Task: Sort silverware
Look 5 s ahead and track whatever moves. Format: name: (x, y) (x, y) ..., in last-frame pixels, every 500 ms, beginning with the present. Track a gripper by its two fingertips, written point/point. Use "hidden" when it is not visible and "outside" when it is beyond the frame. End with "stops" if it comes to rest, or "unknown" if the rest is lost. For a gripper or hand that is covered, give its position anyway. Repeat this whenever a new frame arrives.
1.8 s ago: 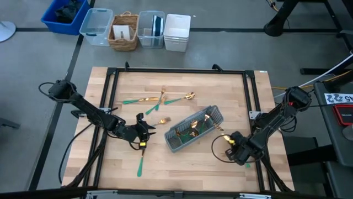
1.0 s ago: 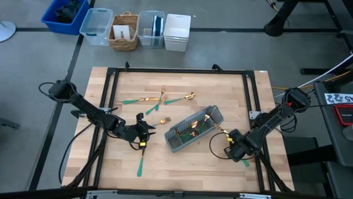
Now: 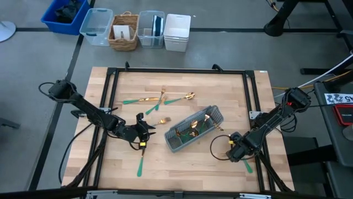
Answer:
robot's right gripper: (240, 153)/(241, 153) (239, 153)/(239, 153) (239, 154)/(240, 153) (239, 151)/(240, 151) (240, 152)/(241, 151) (236, 151)/(240, 149) (237, 154)/(240, 152) (241, 157)/(244, 155) (244, 159)/(247, 157) (245, 161)/(248, 159) (243, 159)/(246, 156)

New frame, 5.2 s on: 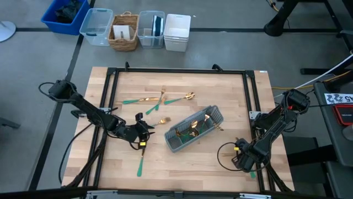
gold knife with green handle: (245, 158) (244, 158) (243, 158) (242, 157) (240, 156) (237, 155) stops
robot's right gripper: (242, 158)/(246, 156) (242, 158)/(245, 156) (242, 157)/(243, 156) (241, 156)/(242, 155) (241, 156)/(242, 156) (238, 155)/(239, 154) stops

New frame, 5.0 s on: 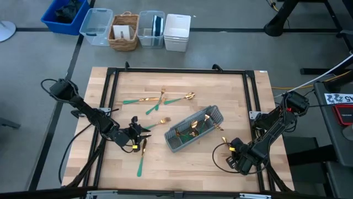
gold knife with green handle: (235, 155) (235, 156) (232, 158) (219, 157) (211, 155) (209, 157) (207, 158) (207, 154) (210, 143) (216, 130) (224, 116)
robot's right gripper: (236, 156)/(237, 156) (236, 158)/(237, 157) (231, 161)/(232, 160) (218, 159)/(219, 158) (210, 156)/(210, 155) (206, 159)/(206, 157) (202, 161)/(202, 159) (202, 154)/(202, 152) (205, 143)/(205, 141) (209, 130)/(210, 128) (217, 116)/(217, 114)

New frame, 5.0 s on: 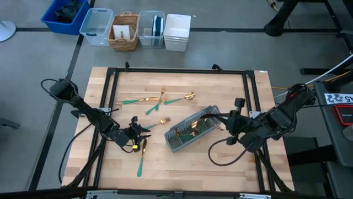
gold knife with green handle: (224, 116) (225, 117) (225, 118) (222, 119) (220, 118) (216, 118) (209, 122) (201, 125) (203, 123) stops
robot's left gripper: (151, 132)/(151, 135) (151, 132)/(152, 135) (151, 132)/(152, 135) (151, 132)/(152, 135) (151, 132)/(152, 135) (152, 146)/(152, 148) (155, 152)/(155, 154) (165, 137)/(165, 138) (167, 128)/(168, 130) (161, 138)/(161, 141) (154, 123)/(156, 126)
robot's right gripper: (217, 116)/(217, 114) (215, 117)/(215, 116) (214, 117)/(215, 116) (212, 115)/(213, 114) (212, 115)/(213, 114) (210, 113)/(211, 111) (221, 108)/(221, 107) (227, 112)/(227, 111) (226, 116)/(226, 115) stops

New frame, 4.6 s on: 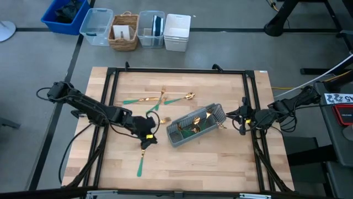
gold fork with green handle: (157, 124) (157, 124) (157, 124) (156, 124) (156, 123) (156, 121) (154, 111) (156, 101) (171, 104) (192, 111) (206, 116)
robot's left gripper: (157, 140)/(158, 142) (154, 122)/(155, 125) (158, 122)/(159, 125) (160, 120)/(161, 123) (160, 120)/(161, 121) (162, 119)/(162, 120) (158, 108)/(158, 108) (165, 94)/(166, 94) (178, 100)/(178, 100) (202, 108)/(203, 108) (216, 114)/(216, 114)

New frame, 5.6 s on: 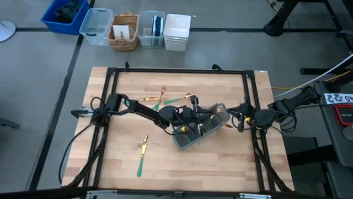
robot's left gripper: (215, 111)/(215, 112) (213, 104)/(213, 104) (214, 105)/(214, 106) (215, 106)/(215, 107) (216, 107)/(216, 108) (216, 108)/(216, 109) (216, 108)/(216, 109) (216, 107)/(215, 108) (216, 107)/(216, 108) (216, 108)/(215, 109) (216, 113)/(215, 116)
robot's right gripper: (226, 111)/(227, 110) (227, 110)/(227, 108) (225, 111)/(226, 109) (228, 105)/(229, 103) (226, 106)/(229, 99) (222, 106)/(225, 99) (214, 104)/(216, 98) (214, 102)/(214, 99) (214, 102)/(214, 101) (213, 103)/(214, 103) (218, 111)/(219, 110)

